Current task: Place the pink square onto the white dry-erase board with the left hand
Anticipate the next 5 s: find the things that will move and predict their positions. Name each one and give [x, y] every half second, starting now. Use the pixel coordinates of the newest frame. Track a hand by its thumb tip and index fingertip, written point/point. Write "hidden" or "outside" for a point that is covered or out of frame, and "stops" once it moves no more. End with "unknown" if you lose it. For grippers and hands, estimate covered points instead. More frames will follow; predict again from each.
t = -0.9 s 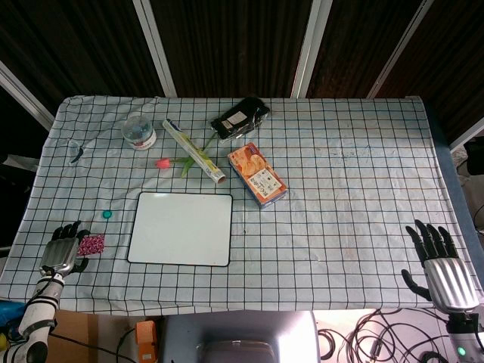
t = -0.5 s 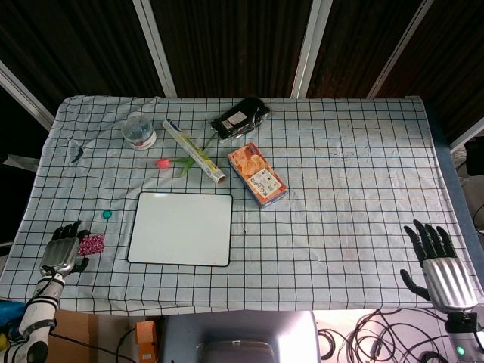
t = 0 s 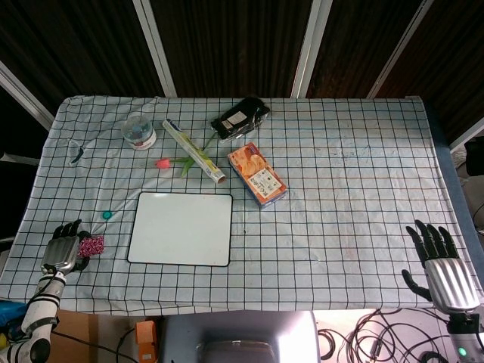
pink glittery square: [89, 247] [92, 242] [128, 218] [153, 223] [163, 225] stops
round teal magnet: [107, 215] [107, 215] hidden [107, 215] hidden [107, 215] [107, 215] [106, 216] [103, 216] [117, 209] [141, 210]
left robot hand: [87, 256]/[89, 237] [88, 249]/[91, 235] [125, 224]/[127, 211] [151, 230]/[156, 206] [136, 223]/[139, 199] [105, 225]/[106, 207] [109, 222]/[110, 209] [108, 221]/[108, 211] [104, 220]/[105, 211] [120, 215]/[120, 204] [142, 216]/[144, 204]

